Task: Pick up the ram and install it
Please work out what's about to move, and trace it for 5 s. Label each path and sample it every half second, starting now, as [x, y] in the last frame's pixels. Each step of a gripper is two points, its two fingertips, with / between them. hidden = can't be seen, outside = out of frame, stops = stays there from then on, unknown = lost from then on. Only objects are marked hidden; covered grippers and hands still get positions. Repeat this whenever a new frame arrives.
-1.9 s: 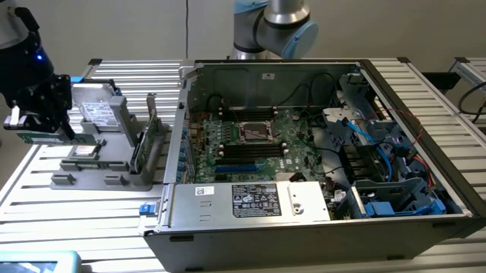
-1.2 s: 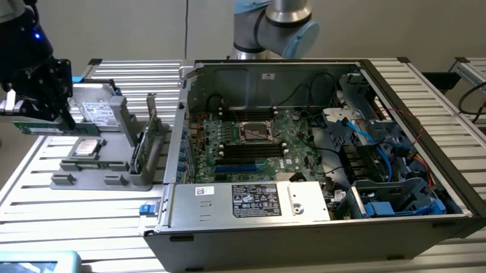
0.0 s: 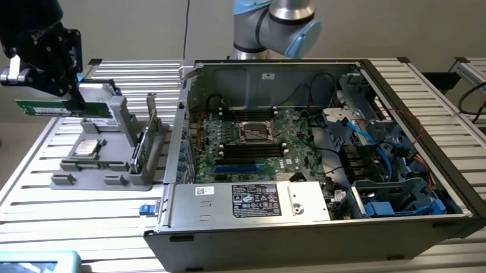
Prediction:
green RAM stick: [64, 109] [76, 105] [90, 103] [103, 102] [117, 101] [130, 101] [144, 100] [157, 100] [170, 99] [182, 99] [195, 98]
gripper: [78, 107]/[77, 108] [91, 104]/[90, 105] [105, 101]/[104, 103] [119, 100]/[118, 101] [133, 99]/[132, 101] [147, 99]/[147, 100] [160, 99]/[160, 100] [173, 98]/[172, 100] [185, 98]/[185, 99] [197, 98]/[197, 99] [210, 97]/[210, 99]

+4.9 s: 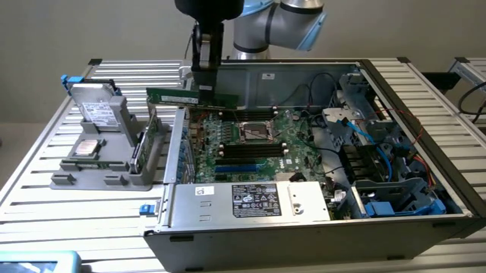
green RAM stick: [192, 99] [206, 98] [221, 97] [233, 98] [244, 98] [251, 96] [257, 93] [263, 90] [263, 88] [263, 85] [263, 82]
gripper: [207, 97]/[207, 99] [221, 97]/[221, 98] [236, 97]/[236, 98] [248, 97]/[248, 98] [260, 97]/[260, 98] [269, 97]/[270, 98] [274, 94]/[274, 95] [276, 87]/[276, 88] [277, 84]/[277, 85] [277, 81]/[277, 82] [275, 79]/[276, 80]

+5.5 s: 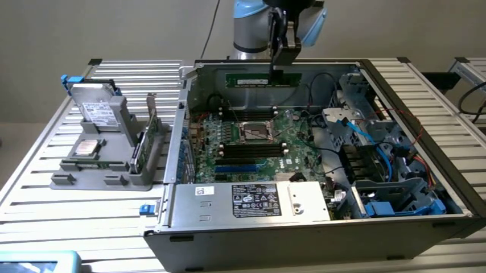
green RAM stick: [264, 80] [264, 80] [263, 82] [262, 85] [261, 88] [261, 90] [260, 93] [260, 97] [259, 100] [258, 104] [258, 105]
gripper: [275, 78]/[275, 79] [274, 78]/[275, 79] [274, 80]/[274, 81] [274, 83]/[274, 84] [272, 86]/[273, 87] [271, 88]/[272, 89] [270, 91]/[271, 92] [270, 95]/[270, 96] [269, 98]/[270, 99] stops

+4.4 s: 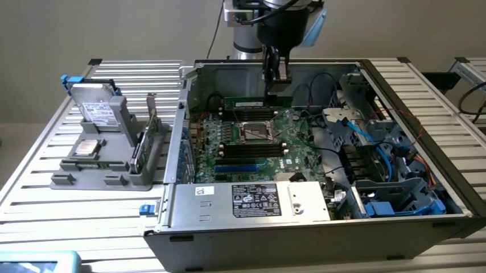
green RAM stick: [258, 103] [258, 105] [258, 107] [258, 109] [258, 112] [257, 115] [257, 119] [257, 122] stops
gripper: [269, 101]/[269, 102] [269, 102]/[269, 103] [269, 104]/[269, 105] [269, 106]/[270, 107] [269, 110]/[269, 111] [269, 113]/[269, 114] [268, 117]/[268, 118] [268, 120]/[268, 121] stops

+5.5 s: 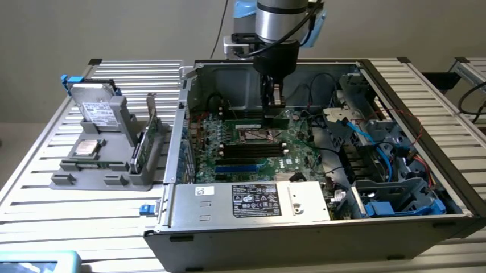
green RAM stick: [257, 125] [256, 126] [256, 128] [256, 130] [256, 131] [255, 133] [255, 135] [255, 136] stops
gripper: [266, 123]/[267, 124] [266, 124]/[266, 125] [266, 126]/[266, 127] [265, 128]/[266, 129] [265, 129]/[266, 130] [265, 131]/[266, 132] [265, 132]/[265, 133] [264, 135]/[265, 135] stops

